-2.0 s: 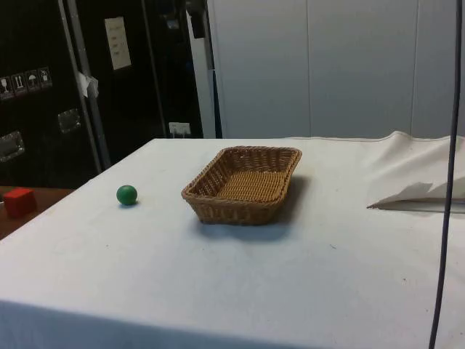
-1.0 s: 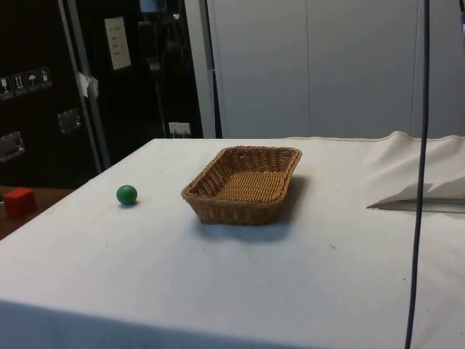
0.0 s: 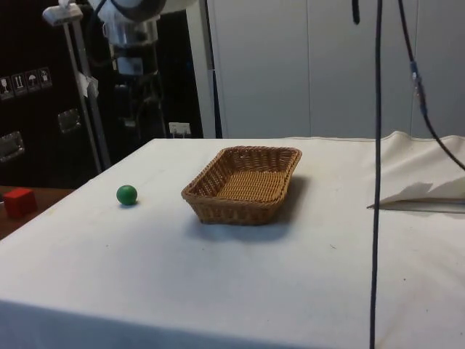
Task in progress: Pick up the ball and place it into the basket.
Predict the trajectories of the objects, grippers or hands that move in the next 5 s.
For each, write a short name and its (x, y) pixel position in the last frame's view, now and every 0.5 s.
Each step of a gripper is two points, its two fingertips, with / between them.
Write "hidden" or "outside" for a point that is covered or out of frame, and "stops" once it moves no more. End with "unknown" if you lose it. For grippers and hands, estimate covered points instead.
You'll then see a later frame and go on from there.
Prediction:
green ball: (127, 195) (127, 195) (127, 195) (127, 195) (127, 195) (126, 191) (124, 183) (132, 165) (140, 150) (151, 139) (165, 132)
robot gripper: (131, 125)/(153, 112) (121, 142)/(143, 129) (115, 176)/(136, 160) (113, 195)/(134, 179) (114, 205)/(132, 188) (116, 201)/(131, 185) (118, 193)/(130, 178) (126, 175)/(137, 161) (134, 160)/(145, 146) (145, 148)/(156, 135) (160, 141)/(170, 128)

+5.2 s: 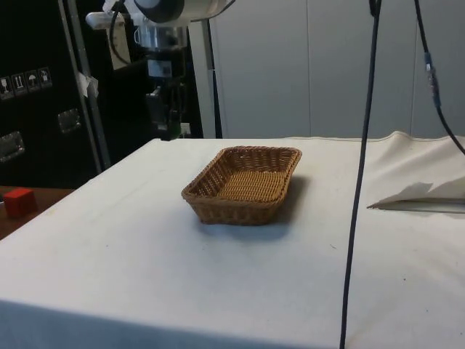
green ball: (171, 129) (191, 134) (212, 138) (231, 150) (245, 169) (247, 181) (246, 181) (242, 180) (245, 180) stops
robot gripper: (166, 138)/(175, 125) (187, 143)/(195, 130) (208, 147)/(215, 134) (227, 159)/(234, 145) (242, 179)/(249, 164) (244, 191)/(251, 176) (239, 190)/(254, 172) (236, 182)/(251, 165) (232, 164)/(246, 148) (227, 145)/(239, 131) (218, 125)/(230, 111)

